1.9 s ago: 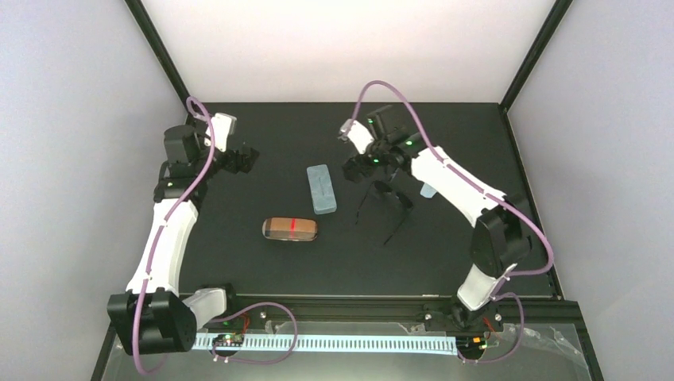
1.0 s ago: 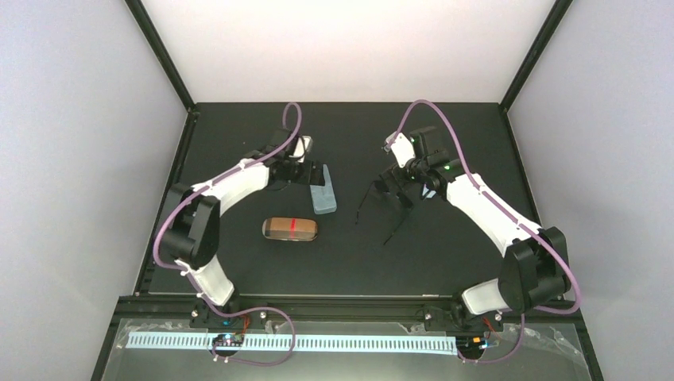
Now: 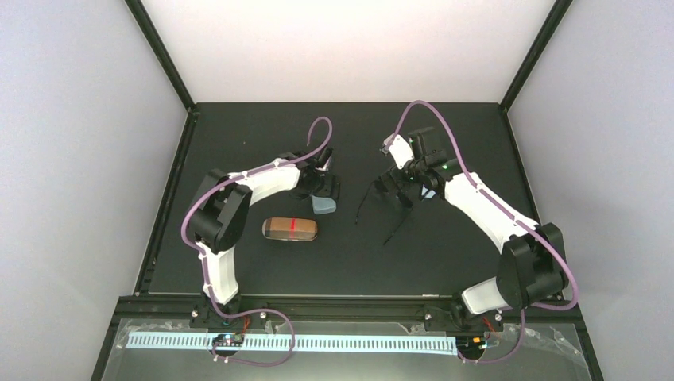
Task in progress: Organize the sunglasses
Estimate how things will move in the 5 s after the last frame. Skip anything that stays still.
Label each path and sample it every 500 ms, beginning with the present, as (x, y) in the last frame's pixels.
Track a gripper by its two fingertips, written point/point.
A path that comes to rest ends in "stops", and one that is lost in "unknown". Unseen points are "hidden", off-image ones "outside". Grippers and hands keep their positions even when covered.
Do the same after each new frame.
blue-grey glasses case with green lining: (321, 189) (323, 188) (323, 188) (322, 194) (324, 193) (329, 194) (335, 196) (339, 196) stops
left gripper: (314, 196)/(337, 195) (311, 191)/(333, 196) (313, 184)/(331, 197) (313, 189)/(325, 206) (315, 189)/(327, 205) (319, 192)/(333, 208) (322, 199)/(336, 215) (313, 201)/(328, 204) (302, 201)/(316, 191) (290, 196)/(302, 184) (283, 194)/(294, 181)
right gripper: (391, 190)/(379, 177) (391, 190)/(380, 177) (393, 190)/(381, 177) (391, 192)/(379, 179) (389, 194)/(377, 180) (389, 194)/(377, 180) (387, 195)/(375, 181) (375, 201)/(365, 186) (359, 208)/(352, 191) (342, 208)/(351, 195) (332, 208)/(353, 197)

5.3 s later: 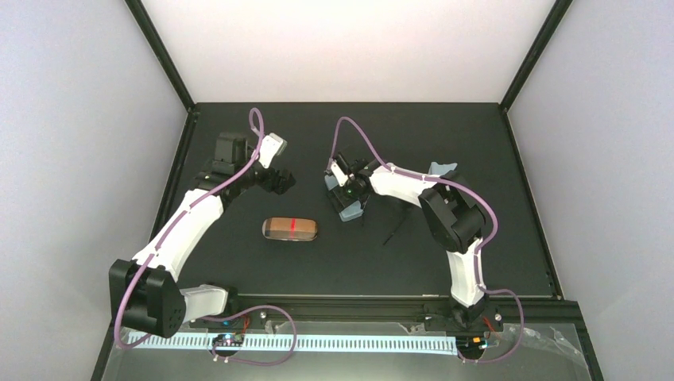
blue-grey glasses case with green lining: (343, 197) (334, 189) (339, 157) (337, 173) (338, 184) (336, 189) stops
left gripper: (283, 194)/(295, 181) (282, 195)/(294, 182) (293, 198)/(310, 187) (319, 202)/(314, 165) (323, 205)/(318, 166) (327, 202)/(321, 168) (329, 201)/(323, 168) (329, 202)/(324, 169) stops
right gripper: (334, 207)/(355, 197) (331, 202)/(351, 189) (339, 177)/(357, 161) (342, 194)/(355, 166) (344, 205)/(354, 177) (342, 210)/(351, 180) (341, 212)/(349, 182) (341, 212)/(349, 182) (341, 211)/(348, 181) (338, 205)/(344, 177) (334, 206)/(341, 179)

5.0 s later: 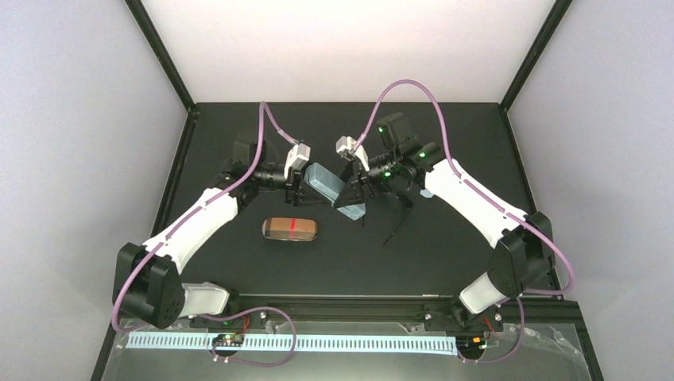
blue-grey glasses case with green lining: (335, 190) (335, 199) (338, 202) (342, 200) (346, 193) (347, 192) (351, 196) (354, 211) (358, 230) (345, 245) (331, 252)
left gripper: (330, 201)/(325, 174) (323, 213)/(325, 187) (321, 219)/(326, 195) (325, 219)/(328, 196) (334, 212)/(332, 187) (336, 211)/(334, 185) (336, 214)/(334, 181) (326, 200)/(320, 168) (312, 180)/(301, 151) (303, 164)/(283, 142) (295, 157)/(272, 139)
right gripper: (334, 206)/(341, 179) (338, 208)/(340, 184) (344, 204)/(345, 184) (351, 196)/(354, 179) (353, 189)/(360, 177) (355, 186)/(362, 176) (358, 188)/(365, 180) (361, 203)/(369, 195) (364, 221)/(372, 214) (348, 238)/(353, 229) (331, 247)/(337, 237)

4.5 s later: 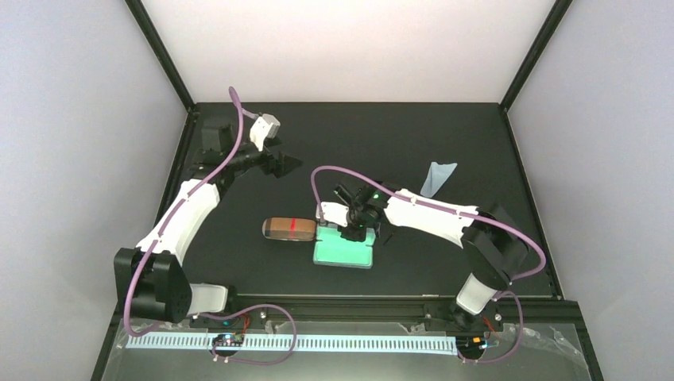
blue-grey glasses case with green lining: (344, 246) (330, 253) (330, 249) (330, 249) (330, 249) (330, 249) (330, 249) (329, 249) (327, 249) stops
left gripper: (302, 163)/(282, 141) (295, 157)/(272, 139) (295, 157)/(271, 139) (299, 163)/(277, 144) (309, 181)/(293, 158) (322, 220)/(316, 196) (329, 247)/(330, 223) (327, 243)/(330, 229) (325, 243)/(328, 231) (322, 243)/(326, 234) (321, 243)/(323, 234)
right gripper: (347, 239)/(352, 229) (330, 247)/(336, 238) (329, 244)/(335, 235) (346, 233)/(352, 218) (391, 203)/(389, 186) (410, 193)/(403, 176) stops

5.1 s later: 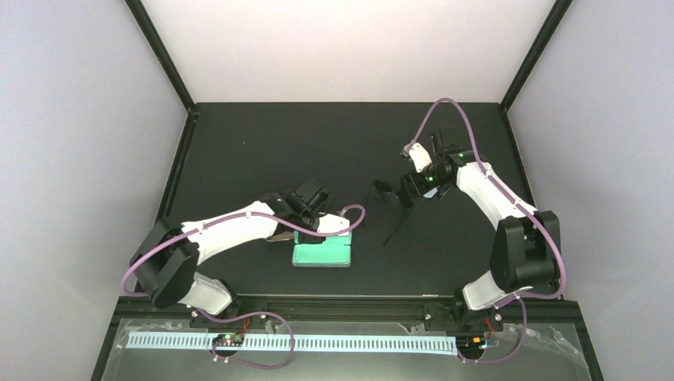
blue-grey glasses case with green lining: (322, 247) (317, 240) (312, 232) (311, 230) stops
brown glasses case with red stripe: (289, 229) (285, 222) (281, 214) (280, 213) stops
light blue cleaning cloth: (437, 178) (437, 178) (437, 178) (437, 178) (438, 179) (438, 180) (438, 180) (438, 180) (433, 178) (413, 180) (384, 216)
left gripper: (320, 243)/(322, 235) (315, 237)/(317, 229) (310, 230)/(312, 221) (308, 229)/(310, 220) (307, 228)/(308, 219) (306, 227)/(307, 219) (304, 226)/(305, 218) (304, 226)/(305, 218) (306, 223)/(307, 211) (312, 215)/(311, 193) (321, 223)/(318, 198)
right gripper: (408, 198)/(400, 180) (408, 198)/(400, 180) (408, 198)/(400, 180) (412, 197)/(404, 179) (416, 195)/(407, 179) (421, 194)/(411, 178) (425, 192)/(414, 178) (426, 192)/(417, 180) (428, 185)/(422, 177) (428, 176)/(421, 166) (399, 193)/(393, 185)

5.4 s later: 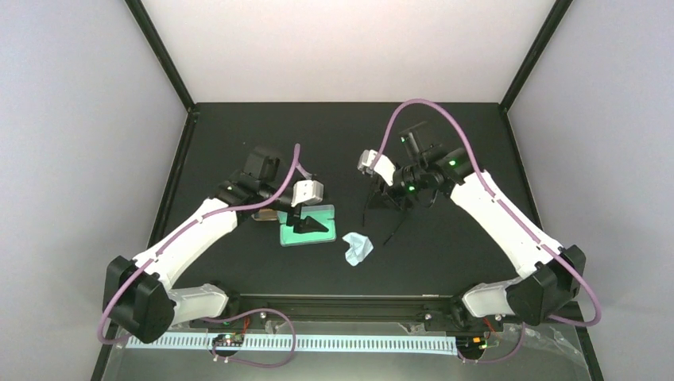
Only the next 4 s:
light blue cleaning cloth: (358, 248) (358, 248) (358, 248) (358, 248) (358, 246) (357, 231) (357, 216) (356, 203) (356, 201)
left gripper: (329, 229)/(324, 202) (310, 218)/(300, 196) (290, 207)/(278, 191) (286, 206)/(275, 189) (287, 207)/(276, 190) (305, 211)/(298, 190) (324, 215)/(319, 191) (340, 216)/(337, 191) (340, 208)/(340, 191)
right gripper: (374, 207)/(370, 201) (366, 263)/(359, 246) (347, 248)/(335, 235) (346, 245)/(337, 235) (346, 239)/(339, 232) (345, 221)/(340, 215) (343, 203)/(341, 198) (342, 188)/(342, 184) (344, 188)/(344, 184)

